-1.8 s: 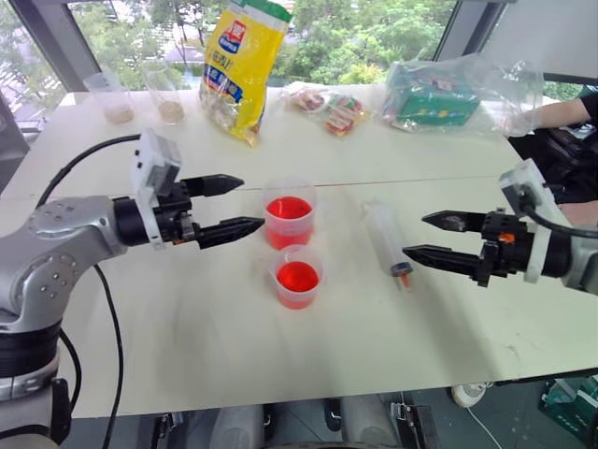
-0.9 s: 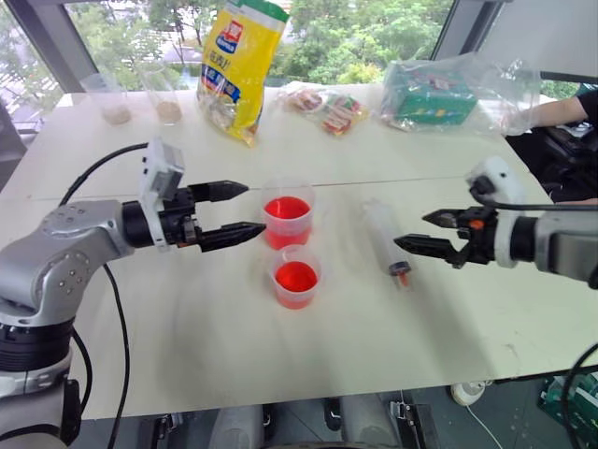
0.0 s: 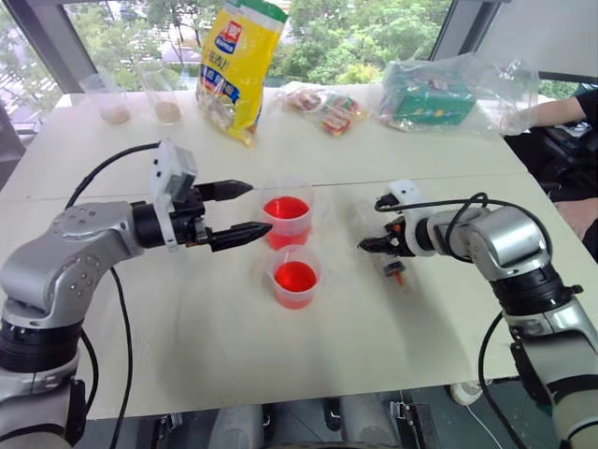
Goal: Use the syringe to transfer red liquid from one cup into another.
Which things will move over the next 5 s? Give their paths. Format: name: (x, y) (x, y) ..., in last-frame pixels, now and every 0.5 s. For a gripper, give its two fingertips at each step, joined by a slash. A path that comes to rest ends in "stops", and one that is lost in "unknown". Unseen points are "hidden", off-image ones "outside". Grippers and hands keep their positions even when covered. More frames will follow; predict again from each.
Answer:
clear plastic syringe: (380, 240) (392, 182) (315, 80) (304, 115) (293, 151) (283, 174) (279, 176) stops
left gripper: (254, 187)/(273, 226) (247, 168)/(268, 204) (248, 149)/(269, 185) (255, 146)/(278, 181) (263, 143)/(287, 176) (261, 139)/(285, 171) (259, 131)/(281, 166) (269, 128)/(291, 163) (264, 135)/(290, 166) (272, 135)/(286, 150) (278, 133)/(285, 138)
right gripper: (358, 246)/(383, 228) (376, 186)/(399, 175) (292, 76)/(329, 72) (283, 117)/(316, 108) (275, 158)/(304, 145) (268, 184)/(294, 169) (264, 187)/(291, 172) stops

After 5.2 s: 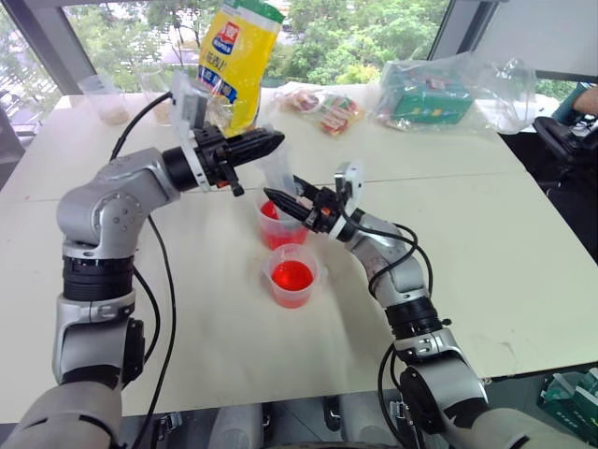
clear plastic syringe: (278, 178) (278, 174) (278, 172) (278, 171) (275, 169) (270, 140) (275, 125) (283, 196) (283, 196) (291, 198) (289, 199)
left gripper: (278, 132)/(285, 137) (278, 123)/(285, 128) (278, 118)/(284, 123) (278, 116)/(284, 121) (272, 115)/(286, 131) (232, 123)/(256, 155) (224, 119)/(249, 150) (227, 106)/(249, 138) (244, 116)/(263, 151) (279, 116)/(292, 138) (283, 121)/(292, 139)
right gripper: (263, 189)/(290, 174) (264, 187)/(291, 173) (264, 187)/(291, 173) (264, 187)/(291, 173) (261, 187)/(287, 171) (253, 160)/(281, 143) (256, 151)/(287, 132) (267, 221)/(295, 196) (267, 221)/(295, 196) (273, 219)/(300, 195) (271, 216)/(299, 193)

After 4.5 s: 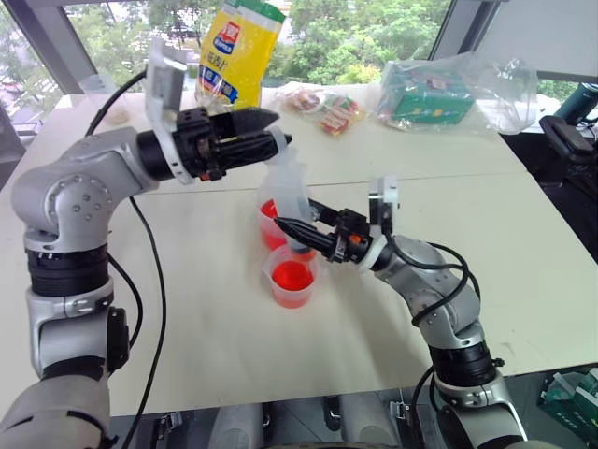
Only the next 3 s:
clear plastic syringe: (291, 198) (289, 199) (288, 200) (284, 197) (317, 128) (392, 203) (384, 241)
left gripper: (279, 116)/(292, 138) (283, 121)/(292, 139) (287, 125)/(293, 139) (271, 116)/(283, 146) (236, 147)/(253, 181) (250, 181)/(269, 219) (258, 189)/(278, 228)
right gripper: (273, 219)/(300, 195) (271, 216)/(299, 193) (269, 214)/(297, 191) (264, 213)/(293, 191) (292, 140)/(326, 134) (374, 205)/(398, 197) (362, 235)/(386, 229)

